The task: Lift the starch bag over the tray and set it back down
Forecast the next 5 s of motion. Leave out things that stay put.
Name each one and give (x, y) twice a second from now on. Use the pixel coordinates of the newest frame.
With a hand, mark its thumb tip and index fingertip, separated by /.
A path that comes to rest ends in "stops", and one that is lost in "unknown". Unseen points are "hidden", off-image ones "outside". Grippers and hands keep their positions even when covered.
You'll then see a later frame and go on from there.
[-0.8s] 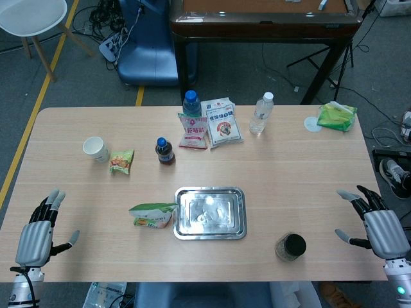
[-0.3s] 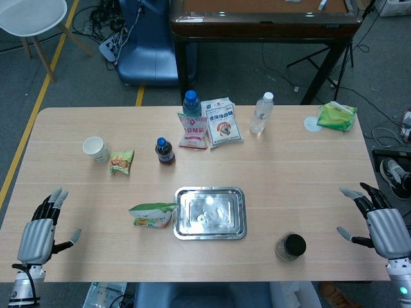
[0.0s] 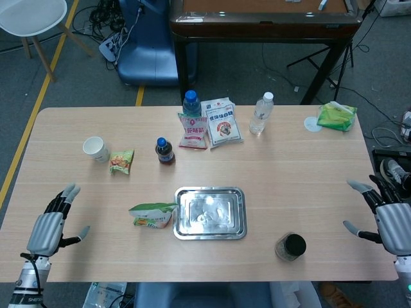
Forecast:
green and white starch bag: (153, 215) (153, 215) (153, 215) (153, 215) (153, 215) (151, 214) (150, 215) (158, 218) (164, 219) (166, 217) (162, 217)
left robot hand: (89, 227)/(80, 187) (118, 228)/(119, 189) (136, 227)/(139, 191) (149, 226)/(153, 195) (152, 224)/(156, 201) (151, 223)/(151, 206) (150, 223)/(151, 207) (157, 225)/(162, 212) (165, 225)/(174, 214) (168, 224)/(177, 213) (163, 224)/(173, 214)
right robot hand: (344, 222)/(347, 182) (344, 221)/(348, 180) (347, 223)/(352, 182) (349, 224)/(354, 184) (350, 225)/(355, 184) (351, 224)/(356, 183) (350, 224)/(356, 183) (352, 225)/(359, 185) (356, 227)/(364, 187) (359, 228)/(367, 188) (359, 228)/(369, 188)

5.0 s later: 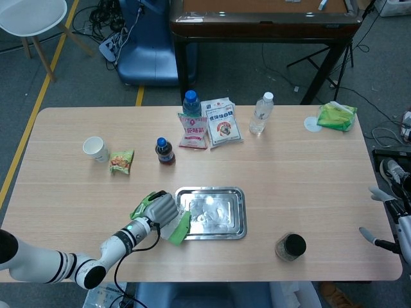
green and white starch bag: (162, 217) (163, 216) (158, 211) (158, 208) (161, 206) (159, 207) (158, 208) (155, 209) (152, 211) stops
left robot hand: (163, 224)/(173, 214) (163, 223)/(172, 212) (158, 219)/(165, 206) (158, 216)/(163, 202) (160, 214)/(165, 200) (157, 214)/(162, 201) (153, 218)/(162, 190) (149, 220)/(157, 183) (139, 219)/(143, 183) (120, 221)/(121, 185) (85, 225)/(79, 188)
right robot hand: (359, 228)/(369, 188) (360, 228)/(370, 187) (359, 227)/(368, 186) (358, 227)/(367, 186) (358, 227)/(367, 186) (357, 227)/(366, 186) (357, 227)/(366, 186) (358, 227)/(367, 186) (357, 227)/(366, 186) (354, 227)/(362, 186) (340, 229)/(343, 189)

